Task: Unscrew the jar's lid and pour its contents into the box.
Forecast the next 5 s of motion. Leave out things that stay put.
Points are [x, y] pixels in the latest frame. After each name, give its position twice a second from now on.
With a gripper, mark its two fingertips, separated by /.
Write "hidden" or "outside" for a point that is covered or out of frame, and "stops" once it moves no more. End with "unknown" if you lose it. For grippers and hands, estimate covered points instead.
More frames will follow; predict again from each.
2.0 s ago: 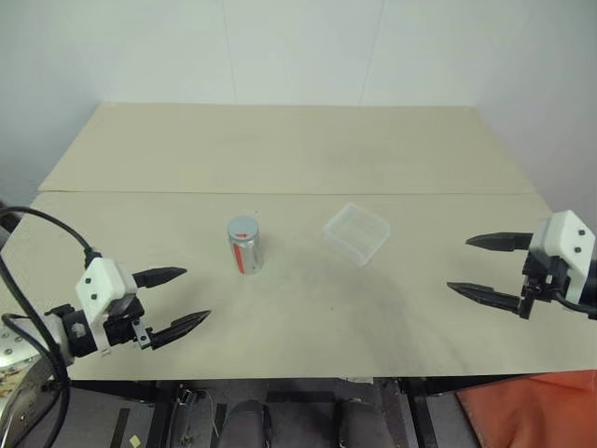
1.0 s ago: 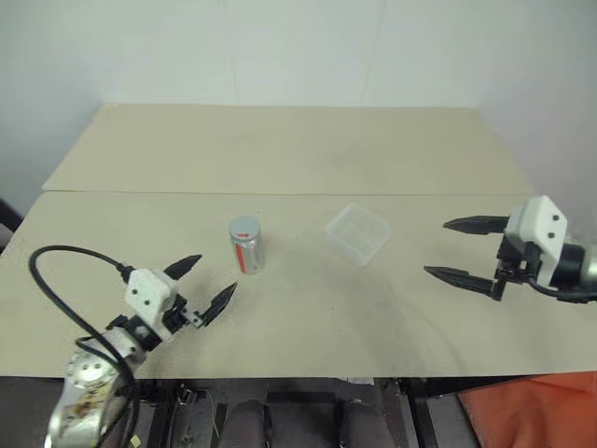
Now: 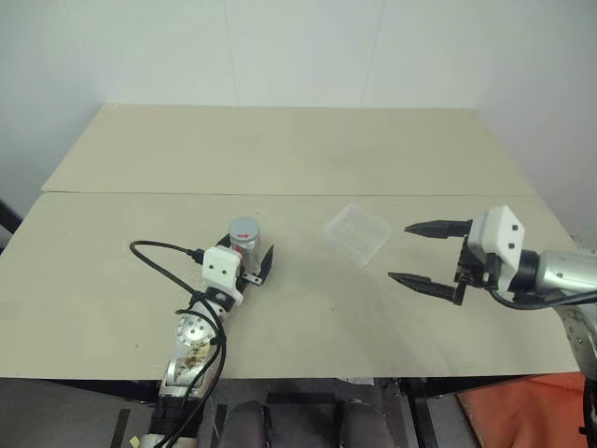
silver jar with red stripe: [245, 249] [247, 249] [274, 248] [313, 250] [322, 253] [324, 252] [323, 254] [319, 258] stops
gray lid with red arrow: [243, 229] [245, 228] [274, 227] [317, 228] [326, 232] [328, 231] [326, 232] [324, 237] stops
left gripper: [234, 231]/[273, 245] [237, 232]/[270, 243] [265, 234]/[293, 245] [307, 235]/[331, 254] [315, 238]/[339, 258] [317, 238]/[340, 258] [316, 240]/[339, 260] stops
right gripper: [404, 230]/[387, 273] [405, 233]/[388, 276] [379, 221]/[354, 258] [339, 212]/[305, 241] [337, 216]/[304, 242] [332, 217]/[304, 239] [330, 219]/[303, 242] [334, 215]/[303, 240] [332, 217]/[303, 241] [329, 219]/[304, 242] [326, 222]/[304, 243]

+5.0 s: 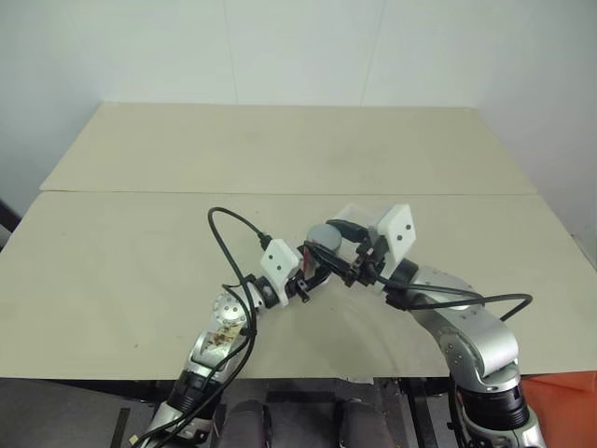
silver jar with red stripe: [319, 259] [317, 273] [321, 278] [323, 273] [321, 259] [324, 253] [325, 253] [326, 258] [327, 263] stops
gray lid with red arrow: [324, 238] [320, 253] [323, 258] [326, 253] [324, 237] [328, 231] [329, 231] [329, 236] [330, 241] stops
left gripper: [312, 243]/[336, 264] [316, 254]/[336, 279] [320, 260]/[339, 284] [321, 255]/[341, 280] [316, 242]/[339, 266] [318, 238]/[341, 260] [320, 239]/[342, 261] [322, 242]/[344, 265] [325, 245]/[347, 269] [327, 247]/[351, 270] [327, 246]/[352, 268]
right gripper: [326, 222]/[304, 243] [312, 236]/[306, 268] [307, 244]/[316, 280] [310, 238]/[315, 284] [329, 210]/[311, 256] [330, 202]/[296, 233] [332, 207]/[300, 237] [325, 214]/[305, 246] [318, 221]/[311, 255] [323, 221]/[327, 260] [331, 217]/[342, 261]

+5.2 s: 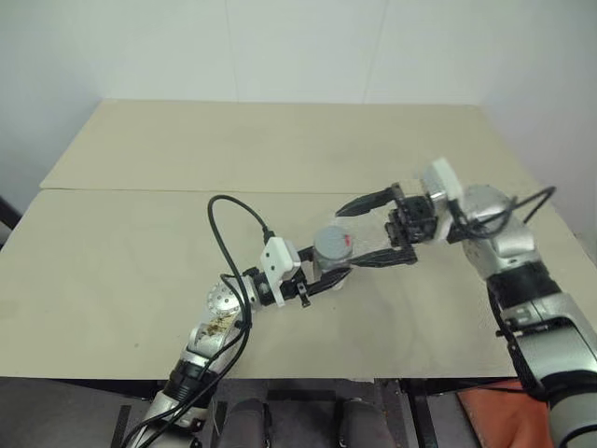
right gripper: [335, 215]/[348, 261] [323, 215]/[321, 263] [322, 213]/[312, 258] [343, 216]/[332, 261] [359, 218]/[350, 265] [332, 217]/[323, 268] [322, 212]/[310, 258] [338, 215]/[325, 260] [353, 217]/[340, 260] [358, 220]/[347, 265] [339, 224]/[332, 270]

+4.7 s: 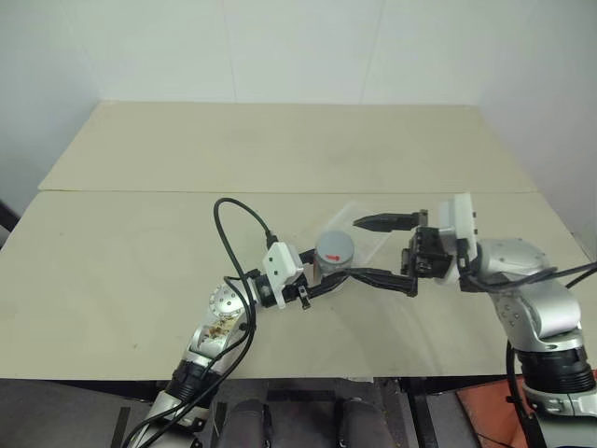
silver jar with red stripe: [331, 266] [332, 266] [332, 266] [332, 265] [326, 262] [321, 253] [329, 206] [347, 183] [357, 173] [346, 168] [309, 170]
gray lid with red arrow: [335, 247] [336, 247] [336, 247] [344, 214] [433, 251] [437, 298] [438, 301] [444, 305] [446, 306] [445, 305] [442, 302]
left gripper: [328, 248]/[351, 272] [329, 248]/[353, 272] [329, 248]/[353, 272] [329, 248]/[353, 272] [323, 246]/[346, 269] [315, 237]/[339, 258] [323, 194]/[343, 211] [351, 178]/[363, 176] [364, 172]/[372, 167] [349, 160]/[354, 168] [298, 169]/[322, 176]
right gripper: [353, 224]/[343, 271] [330, 224]/[324, 270] [328, 227]/[324, 262] [340, 191]/[333, 227] [438, 239]/[415, 248] [442, 286]/[420, 296] [462, 237]/[428, 259] [452, 236]/[416, 258] [449, 239]/[413, 259] [451, 243]/[414, 261] [436, 251]/[399, 268]

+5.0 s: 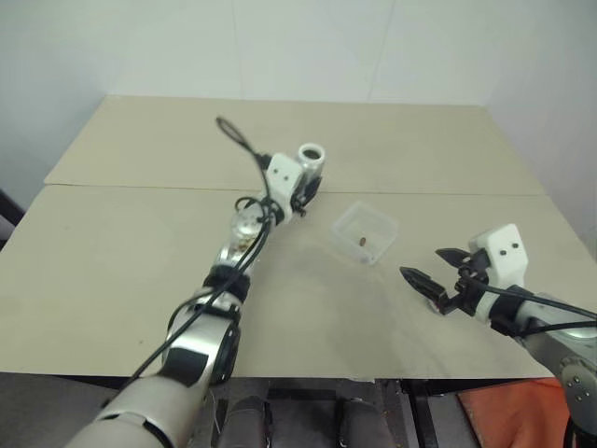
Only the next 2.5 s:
silver jar with red stripe: [309, 170] [297, 203] [292, 217] [289, 219] [286, 221] [285, 221]
left gripper: [298, 169]/[322, 176] [287, 198]/[310, 205] [273, 212]/[298, 223] [252, 219]/[279, 239] [231, 226]/[260, 256] [224, 235]/[252, 271]
right gripper: [436, 251]/[399, 268] [423, 249]/[389, 267] [427, 248]/[394, 269] [447, 249]/[417, 275] [467, 251]/[440, 282] [482, 249]/[458, 287]

